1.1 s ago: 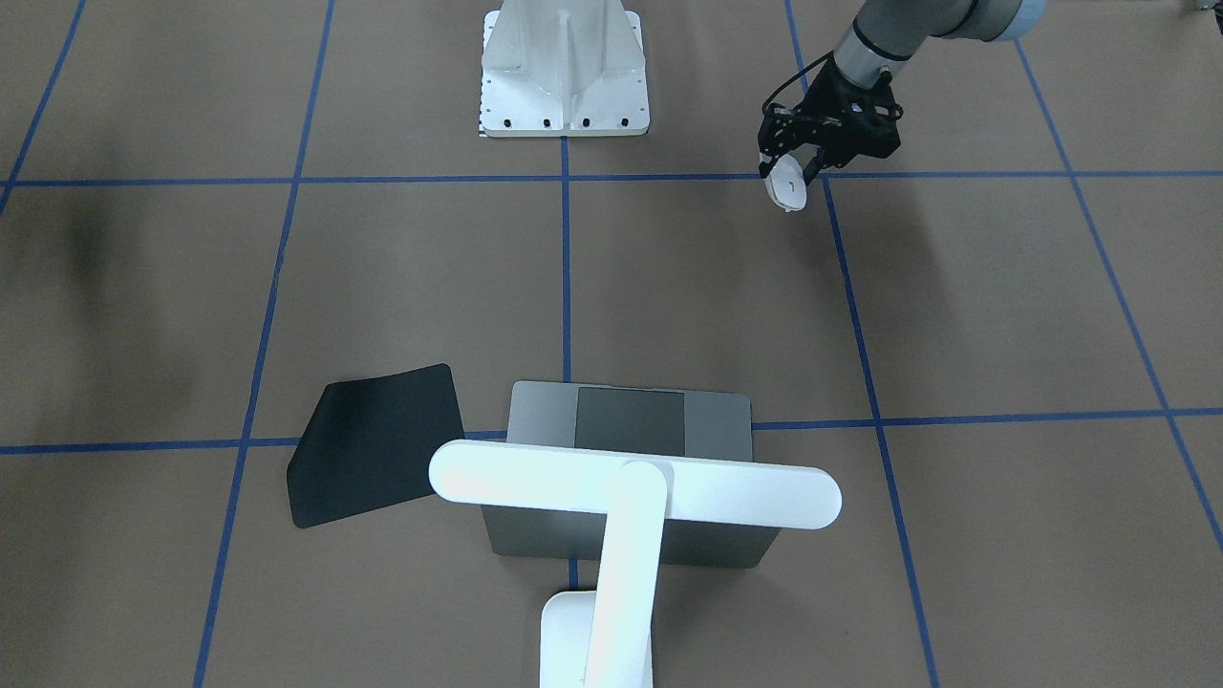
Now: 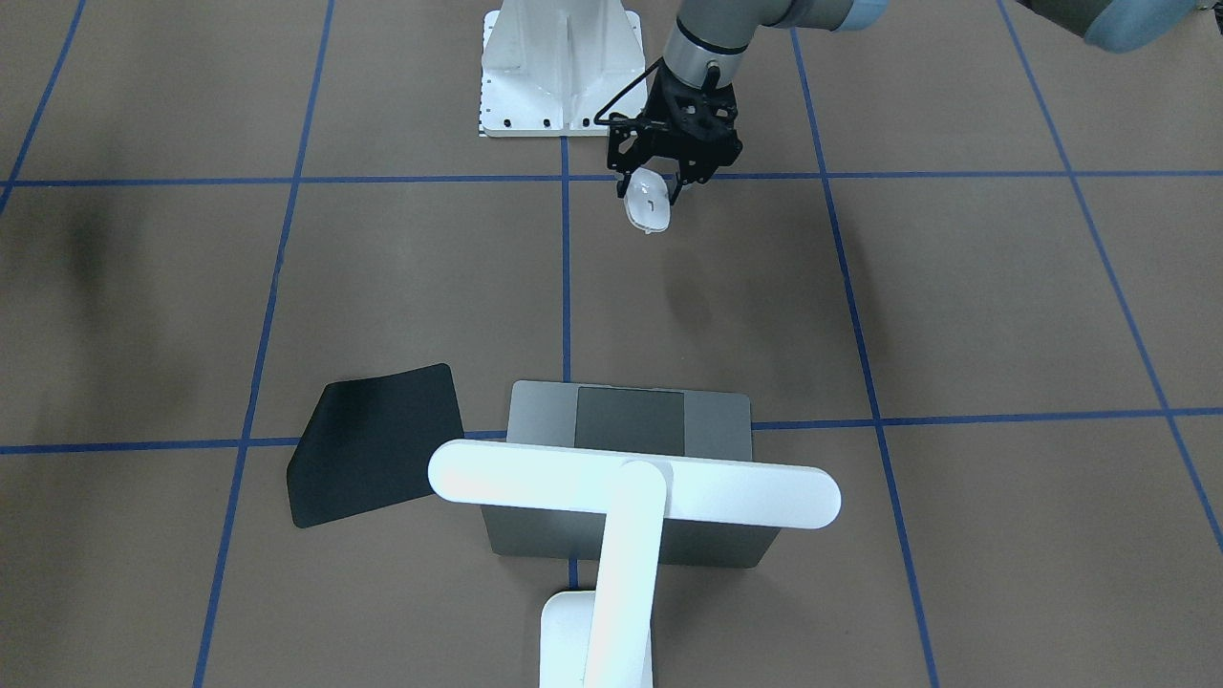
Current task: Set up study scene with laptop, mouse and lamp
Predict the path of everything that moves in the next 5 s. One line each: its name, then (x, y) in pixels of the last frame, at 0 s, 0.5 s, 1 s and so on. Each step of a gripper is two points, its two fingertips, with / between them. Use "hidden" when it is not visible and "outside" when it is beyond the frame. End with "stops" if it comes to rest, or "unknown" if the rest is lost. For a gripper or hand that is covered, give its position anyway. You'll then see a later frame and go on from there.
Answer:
white computer mouse: (648, 201) (546, 251) (444, 301) (418, 330) (409, 355) (403, 379) (403, 399) (403, 419) stops
robot's left gripper: (628, 219)/(583, 213) (546, 249)/(498, 247) (464, 296)/(413, 299) (436, 339)/(385, 344) (429, 359)/(379, 366) (426, 367)/(373, 374) (418, 366)/(359, 373) (413, 364)/(353, 370) (467, 333)/(396, 338) (558, 293)/(487, 297) (687, 275)/(613, 282)

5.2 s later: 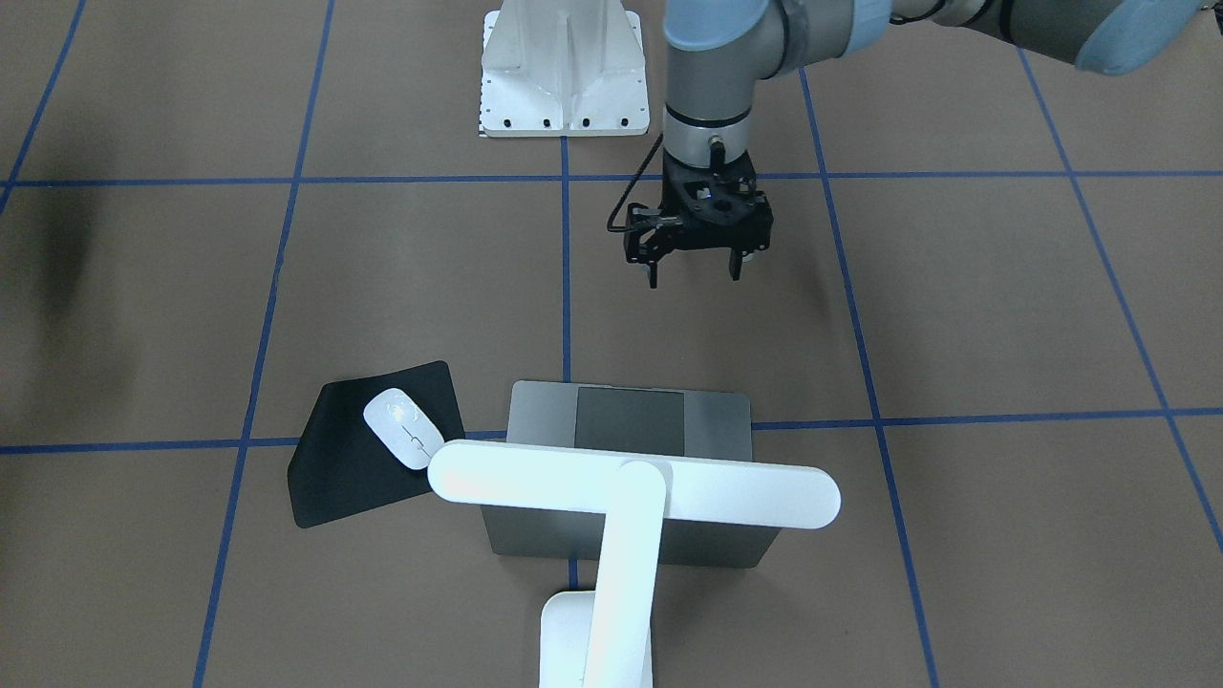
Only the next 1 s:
robot's left gripper: (733, 278)/(658, 285) (866, 299)/(788, 304) (1012, 311)/(929, 312)

